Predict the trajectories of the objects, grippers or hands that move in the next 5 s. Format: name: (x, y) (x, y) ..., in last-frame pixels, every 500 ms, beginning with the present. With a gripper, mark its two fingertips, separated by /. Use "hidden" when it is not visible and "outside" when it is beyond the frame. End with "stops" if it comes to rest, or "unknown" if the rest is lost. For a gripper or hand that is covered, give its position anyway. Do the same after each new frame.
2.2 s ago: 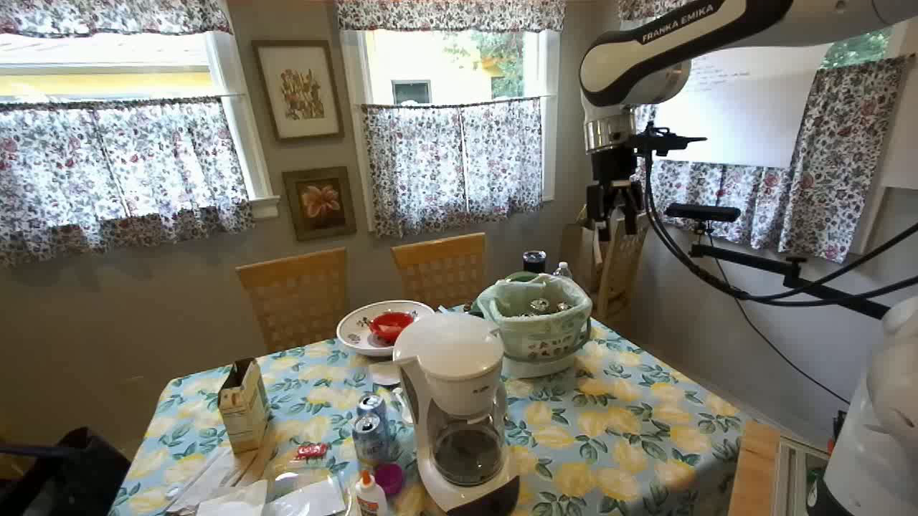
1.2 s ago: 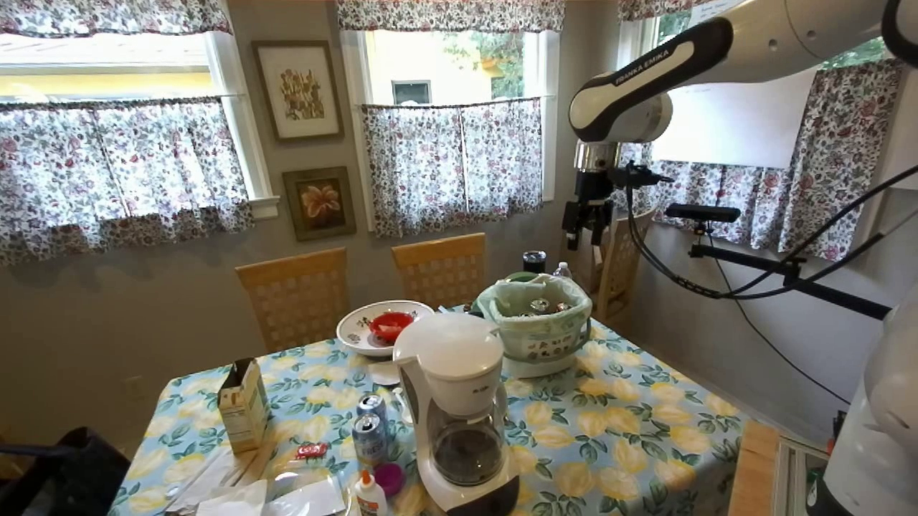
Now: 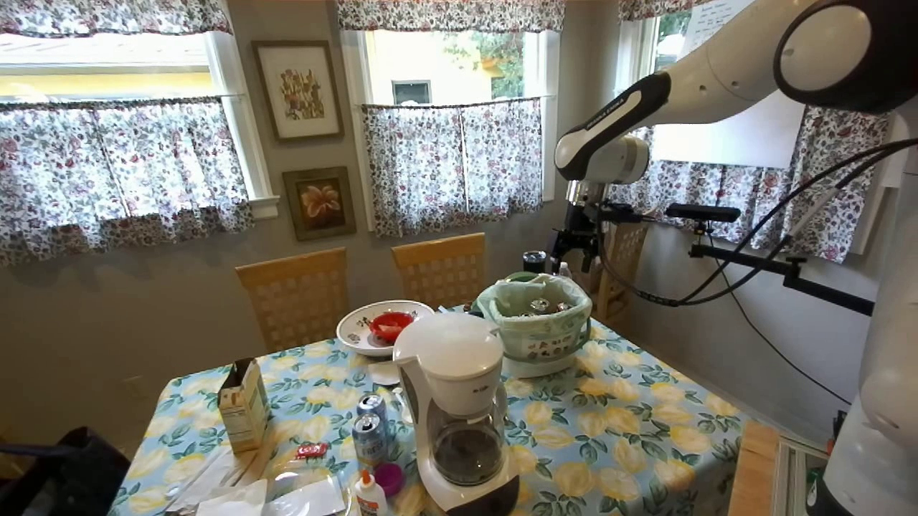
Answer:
crushed silver can: (536, 318) (536, 318) (536, 318) (536, 318) (536, 318) (536, 318) (533, 313) (528, 300) (531, 298) (559, 294) (558, 302)
gripper: (586, 271)/(558, 272) (564, 289)/(536, 291) (554, 301)/(527, 305) (546, 308)/(520, 311) (544, 314)/(518, 317) (537, 317)/(521, 319) (535, 310)/(519, 312) (536, 286)/(520, 287) (541, 264)/(525, 264) (556, 262)/(541, 262) (573, 268)/(556, 272)

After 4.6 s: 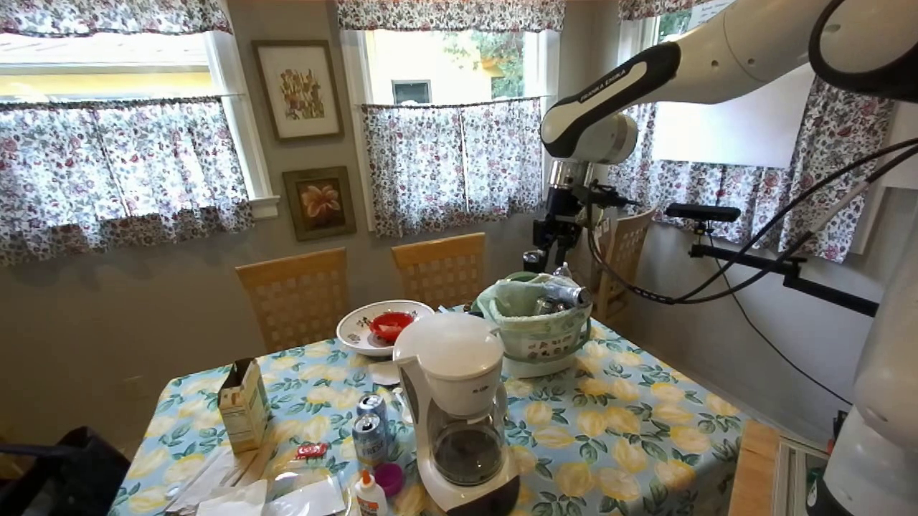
crushed silver can: (567, 292) (555, 305) (539, 318) stops
gripper: (560, 265)/(544, 266) (578, 265)/(559, 270) (592, 269)/(566, 277) (577, 287)/(551, 293) (574, 298)/(548, 305) (569, 305)/(545, 314) (567, 309)/(547, 317) (558, 310)/(550, 313) (551, 291)/(534, 297) (555, 294)/(531, 303) (555, 300)/(532, 311)

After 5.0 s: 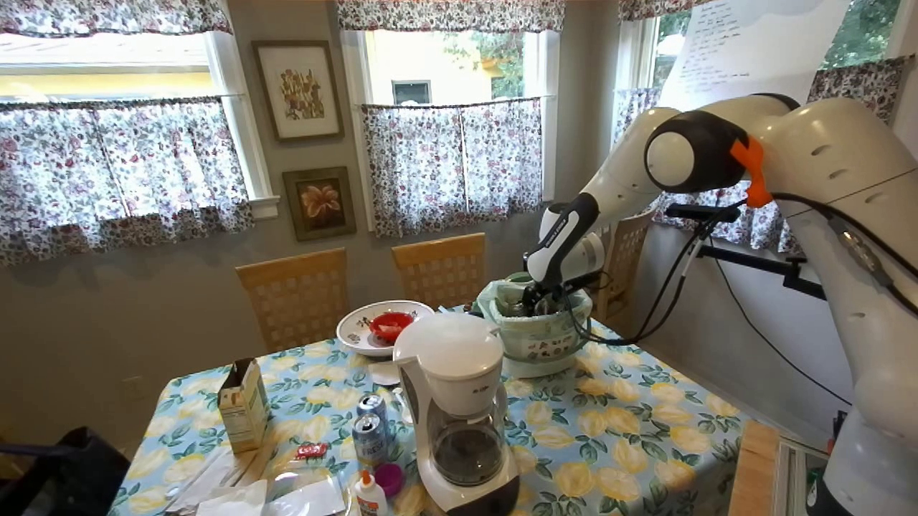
crushed silver can: (538, 320) (535, 315) (533, 309) (532, 302) (539, 284) (556, 300) (578, 339) (601, 378) (604, 391) (602, 398) (599, 404)
gripper: (555, 300)/(532, 311) (547, 307)/(531, 315) (541, 299)/(527, 306) (544, 273)/(528, 278) (549, 248)/(532, 252) (566, 281)/(550, 287) (593, 325)/(578, 335) (598, 350)/(586, 363) (589, 364)/(578, 377) (586, 376)/(574, 392) (573, 356)/(556, 377)

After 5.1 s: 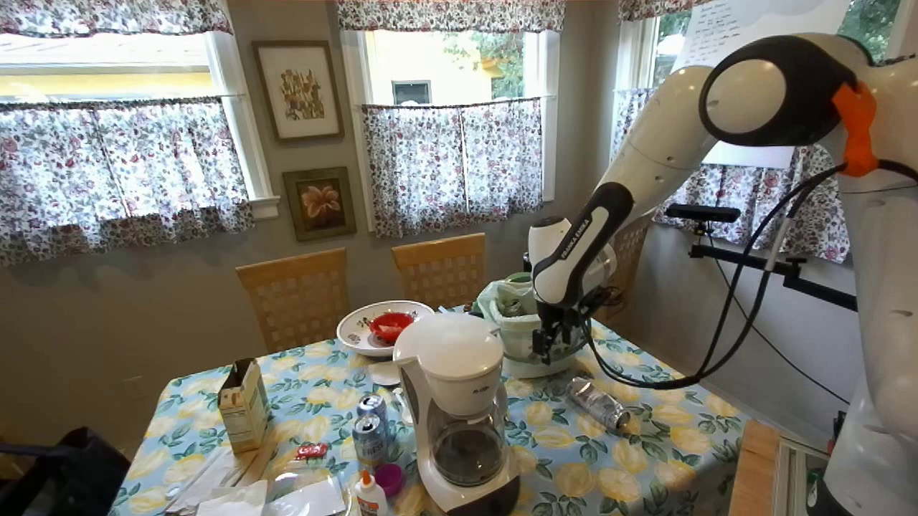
gripper: (567, 344)/(548, 363) (556, 277)/(532, 290) (555, 266)/(532, 278) (547, 289)/(526, 303) (537, 294)/(518, 310) (534, 294)/(516, 309) (532, 299)/(514, 315) (523, 302)/(505, 318) stops

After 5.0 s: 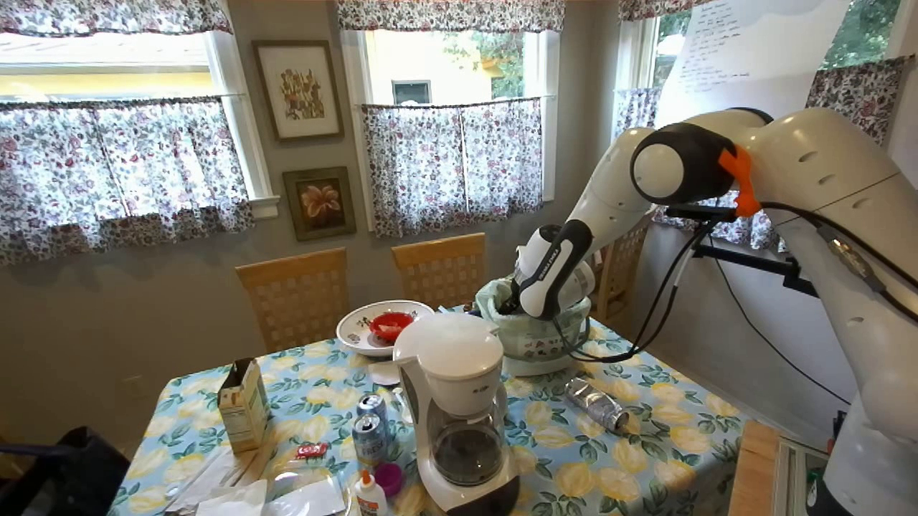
crushed grey can: hidden hidden hidden hidden (531, 298) (534, 282) (548, 286) (567, 318) (581, 353) (589, 383) (586, 399)
gripper: (521, 302)/(503, 318) (521, 303)/(503, 319) (517, 308)/(506, 318) (518, 298)/(507, 308) (525, 279)/(514, 289) (532, 261)/(520, 270) (548, 260)/(535, 267) (563, 287)/(549, 294) (577, 332)/(563, 341) (584, 361)/(570, 371) (582, 369)/(567, 381)

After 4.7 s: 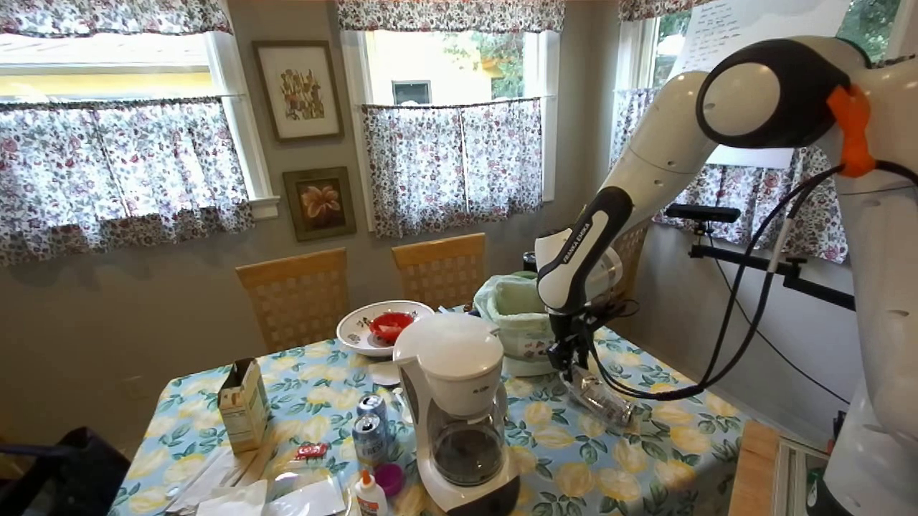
crushed grey can: (592, 397) (581, 401) (570, 406) (562, 409) stops
gripper: (584, 368)/(570, 378) (581, 363)/(561, 379) (572, 344)/(550, 361) (565, 287)/(542, 301) (559, 273)/(537, 286) (555, 287)/(534, 300) (557, 301)/(536, 314) (565, 312)/(544, 325) (563, 316)/(549, 325) (551, 309)/(548, 311) (549, 305)/(548, 306)

